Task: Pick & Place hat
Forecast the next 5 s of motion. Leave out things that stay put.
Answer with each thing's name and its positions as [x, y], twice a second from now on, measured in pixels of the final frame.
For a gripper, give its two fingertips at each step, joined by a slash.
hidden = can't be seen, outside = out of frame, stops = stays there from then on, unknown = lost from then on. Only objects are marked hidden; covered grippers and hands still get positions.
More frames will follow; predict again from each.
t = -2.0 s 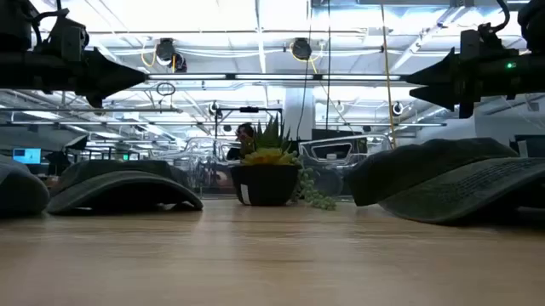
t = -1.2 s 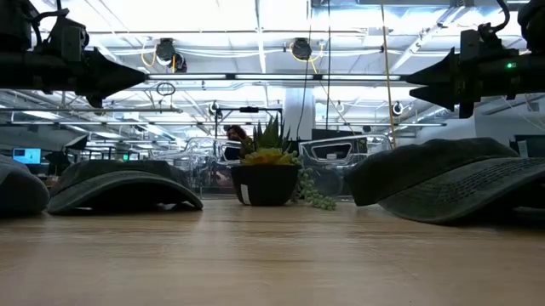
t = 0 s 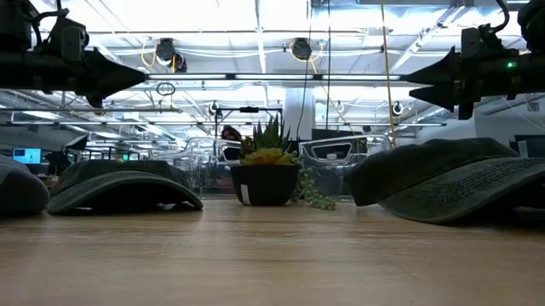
robot's right gripper: [404, 92]/[407, 105] [405, 78]/[408, 98] [390, 36]/[397, 54] [377, 6]/[386, 24] outside outside outside outside outside outside outside/[500, 28]

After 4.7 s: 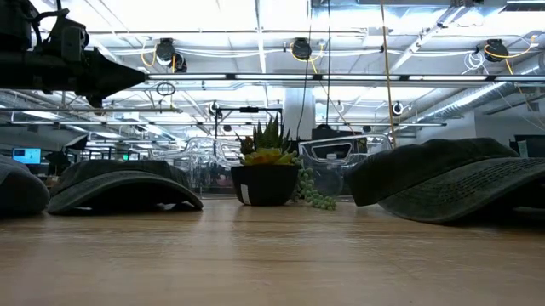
dark green baseball cap: [451, 180] [451, 180] [451, 180] [451, 180] [451, 180] [451, 180] [460, 170] [454, 108] [421, 65] [360, 60] [293, 53]
robot's right gripper: outside/[477, 20] outside/[491, 51] outside/[469, 108] outside/[473, 135] [514, 192]/[457, 150] [473, 191]/[458, 175] [451, 144]/[451, 143] [432, 67]/[432, 67] outside outside outside

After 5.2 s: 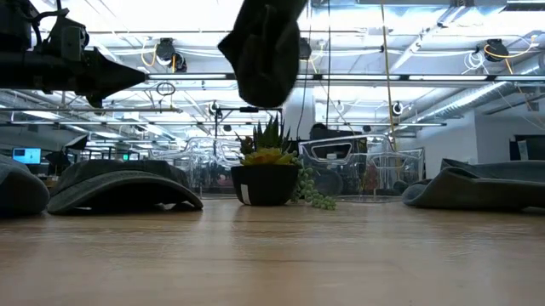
dark green baseball cap: [262, 49] [244, 35] [230, 24] hidden hidden hidden hidden hidden hidden hidden hidden
robot's left gripper: [147, 79]/[146, 76] [147, 79]/[146, 75] [146, 65]/[144, 59] [143, 50]/[141, 43] [138, 34]/[134, 22] outside outside outside outside outside outside

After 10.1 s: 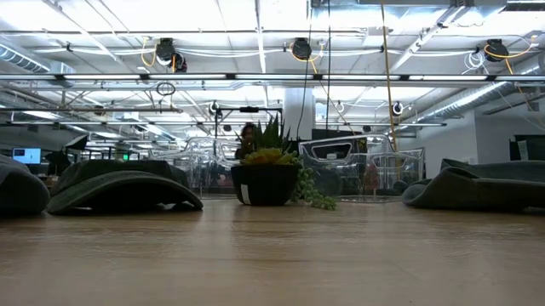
dark green baseball cap: hidden hidden [232, 3] [221, 13] [202, 44] [193, 87] [187, 121] [185, 142] [182, 152] [192, 158] [200, 162]
robot's left gripper: outside outside outside outside [210, 4]/[210, 2] [193, 51]/[194, 50] [189, 85]/[190, 84] [191, 108]/[192, 108] [180, 119]/[182, 119] [186, 111]/[195, 107] [216, 81]/[221, 74]

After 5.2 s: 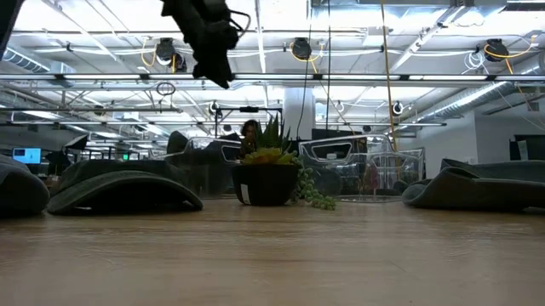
dark green baseball cap: [203, 163] [203, 163] [203, 164] [185, 166] [178, 166] stops
clear plastic bin: [207, 167] [207, 167] [207, 167] [199, 167] [190, 167] stops
robot's left gripper: [228, 89]/[232, 82] [233, 127]/[236, 125] [226, 149]/[226, 149] [198, 157]/[198, 157] [207, 140]/[207, 140] [227, 92]/[227, 92] [242, 42]/[242, 42] outside outside stops
robot's right gripper: outside outside outside outside outside outside outside outside [312, 36]/[322, 50] [316, 92]/[328, 102] [308, 129]/[322, 137]

